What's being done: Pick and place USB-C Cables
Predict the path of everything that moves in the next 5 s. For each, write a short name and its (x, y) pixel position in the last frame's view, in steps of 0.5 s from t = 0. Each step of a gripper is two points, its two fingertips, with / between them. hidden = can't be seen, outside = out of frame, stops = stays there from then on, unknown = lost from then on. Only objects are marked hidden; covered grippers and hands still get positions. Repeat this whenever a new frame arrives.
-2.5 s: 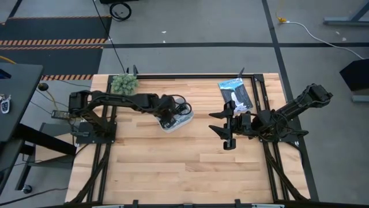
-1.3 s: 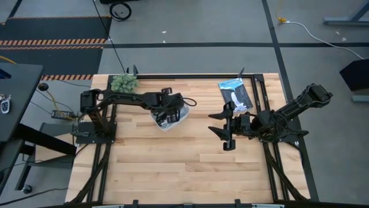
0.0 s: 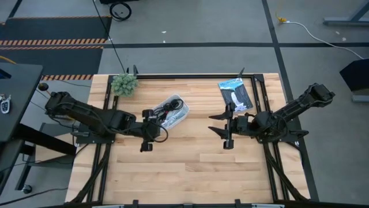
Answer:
robot's left gripper: (160, 128)/(160, 135) (156, 126)/(156, 133) (145, 119)/(146, 126) (146, 124)/(147, 130) (139, 119)/(139, 126) (144, 131)/(143, 137) (146, 128)/(146, 130) (148, 124)/(148, 124) (147, 131)/(147, 131) (148, 130)/(148, 130) (149, 122)/(149, 122)
robot's right gripper: (208, 127)/(208, 117) (224, 117)/(225, 109) (230, 117)/(231, 109) (232, 115)/(233, 108) (236, 107)/(238, 102) (238, 113)/(239, 105) (238, 125)/(236, 116) (236, 122)/(233, 114) (233, 123)/(231, 115) stops

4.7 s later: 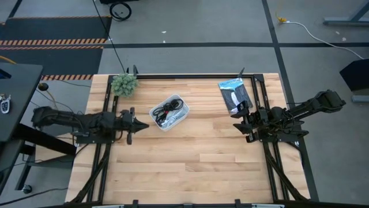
robot's right gripper: (233, 124)/(231, 116) (233, 124)/(231, 116) (231, 122)/(229, 114) (228, 122)/(227, 115) (222, 128)/(221, 121) (222, 128)/(221, 121) (222, 130)/(222, 122) (224, 132)/(224, 125) (226, 130)/(225, 123) (228, 128)/(227, 120) (228, 127)/(228, 120)

